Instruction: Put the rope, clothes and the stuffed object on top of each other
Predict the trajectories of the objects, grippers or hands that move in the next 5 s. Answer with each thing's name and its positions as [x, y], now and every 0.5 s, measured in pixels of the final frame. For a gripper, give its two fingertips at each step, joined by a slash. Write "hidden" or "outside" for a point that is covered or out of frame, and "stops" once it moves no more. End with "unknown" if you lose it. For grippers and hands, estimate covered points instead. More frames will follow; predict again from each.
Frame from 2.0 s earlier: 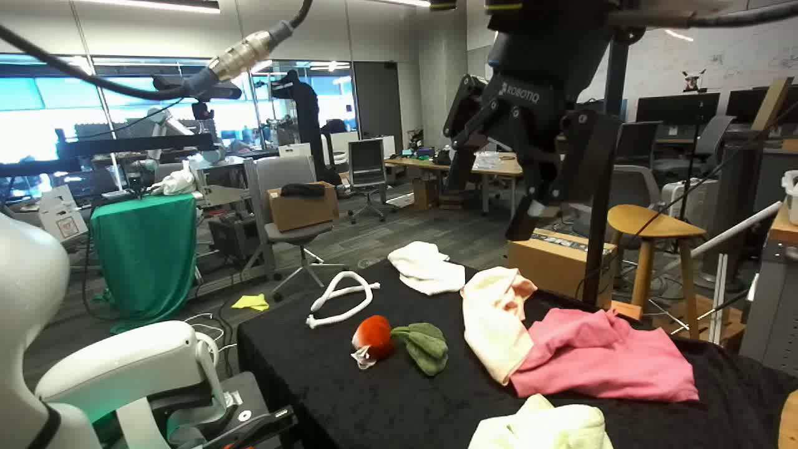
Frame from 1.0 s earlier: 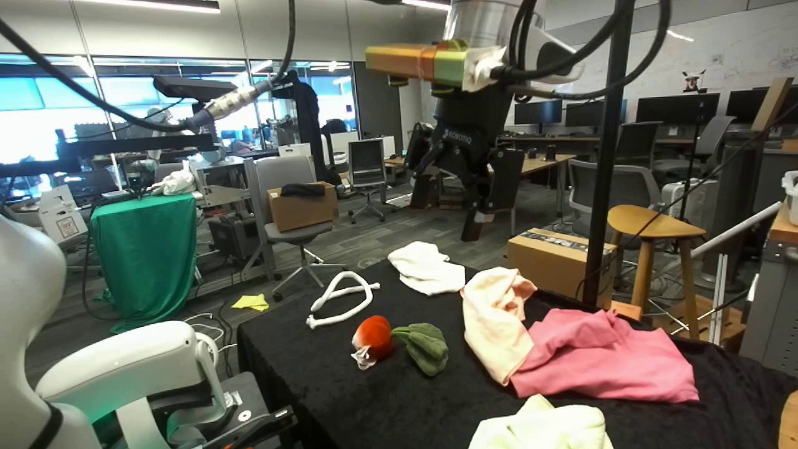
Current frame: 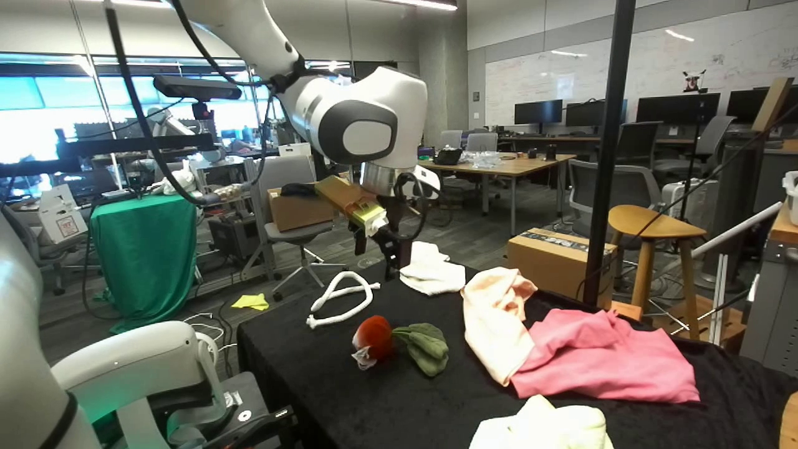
white rope: [344, 299] [344, 299] [344, 299] [344, 299] [344, 299] [344, 300] [343, 300] [347, 295] [357, 283] [387, 265] [443, 238]
gripper: [388, 278]/[360, 254] [363, 295]/[335, 275] [363, 304]/[333, 289] [363, 295]/[334, 282] [358, 291]/[330, 279] [354, 296]/[326, 284] [347, 298]/[329, 290] [340, 293]/[337, 291] [347, 277]/[344, 276] [384, 241]/[381, 240] [438, 209]/[435, 208]

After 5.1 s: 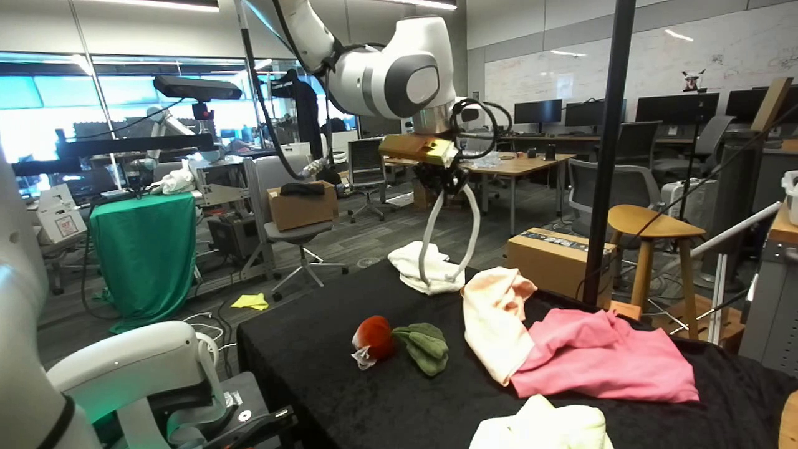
white rope: [450, 234] [499, 230] [549, 226] [575, 242] [564, 284] [559, 336] [572, 385] [585, 433] [581, 435] [553, 440] [551, 440]
gripper: [447, 205]/[444, 204] [501, 185]/[497, 184] [553, 183]/[549, 183] [576, 194]/[571, 193] [563, 221]/[557, 218] [565, 292]/[559, 287] [590, 420]/[583, 412] outside/[561, 421] [618, 398]/[557, 347] [594, 314]/[537, 285] [536, 302]/[488, 280]

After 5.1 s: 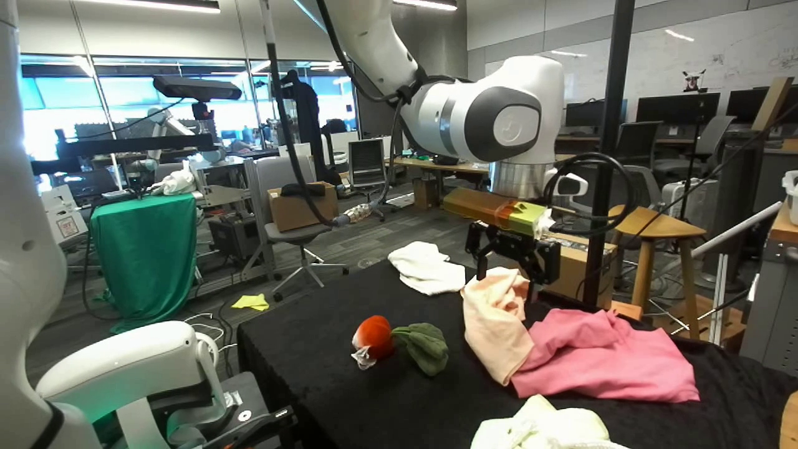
gripper: [529, 300]/[482, 279] [504, 306]/[462, 288] [507, 303]/[465, 292] [509, 296]/[469, 289] [502, 300]/[464, 294] [497, 302]/[458, 296] [486, 302]/[448, 297] [516, 304]/[476, 301] [509, 313]/[469, 309] [502, 317]/[472, 313] [495, 315]/[487, 314]

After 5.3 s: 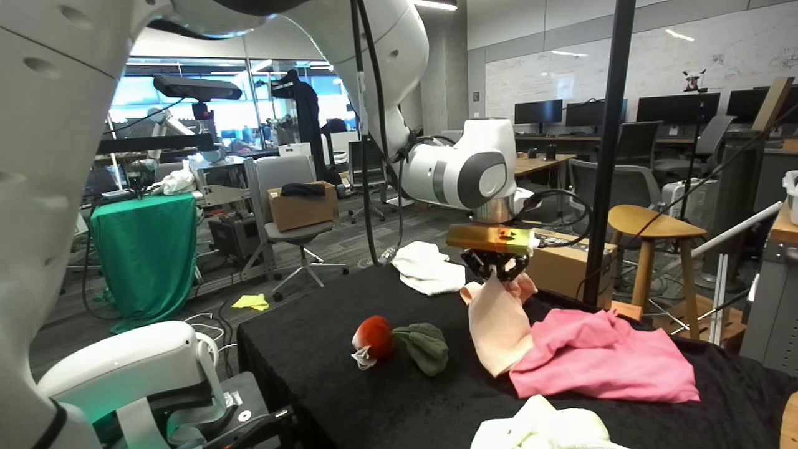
peach cloth: [500, 321] [513, 294] [522, 272] [504, 274] [509, 314] [524, 373] [536, 422] stops
gripper: [497, 293]/[492, 292] [499, 259]/[492, 257] [522, 209]/[513, 206] [508, 201]/[499, 197] [507, 234]/[497, 228] [528, 283]/[511, 270] [556, 302]/[500, 259] [517, 266]/[458, 235] [455, 247]/[406, 231] [428, 246]/[386, 236] [414, 250]/[378, 242]

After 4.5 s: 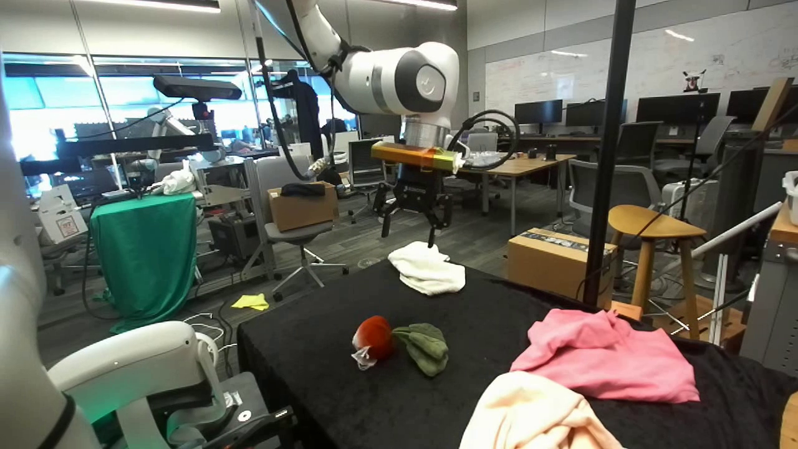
gripper: [427, 246]/[385, 237] [413, 249]/[378, 242] [412, 248]/[381, 242] [414, 254]/[386, 248] [417, 260]/[389, 253] [417, 262]/[390, 255] [417, 264]/[389, 258] [423, 263]/[396, 257] [428, 264]/[403, 260] [421, 263]/[411, 262] [416, 253]/[411, 252]

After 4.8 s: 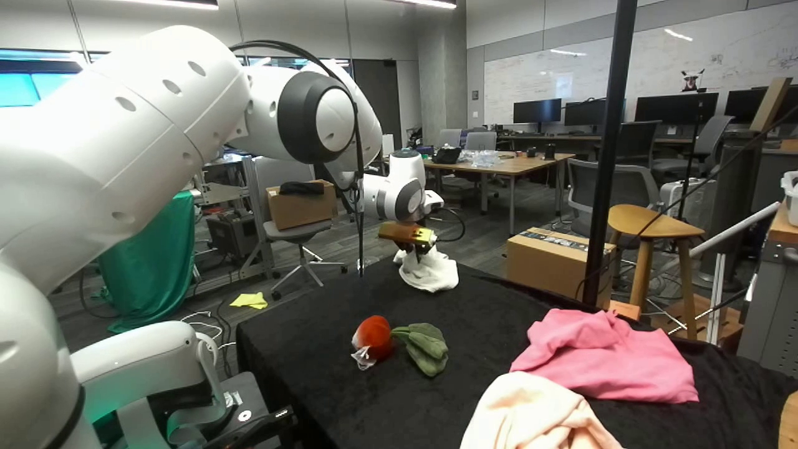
white towel: [426, 268] [421, 260] [423, 252] [452, 246] [470, 280] [484, 320] [488, 370] [494, 387] [482, 390] [470, 392] [470, 392]
gripper: [417, 259]/[412, 259] [415, 239]/[410, 238] [424, 224]/[418, 222] [455, 212]/[448, 210] [489, 224]/[481, 220] [502, 268]/[493, 261] [510, 324]/[502, 315] [536, 356]/[514, 327] [554, 336]/[513, 288] [479, 303]/[444, 268] [421, 304]/[387, 275]

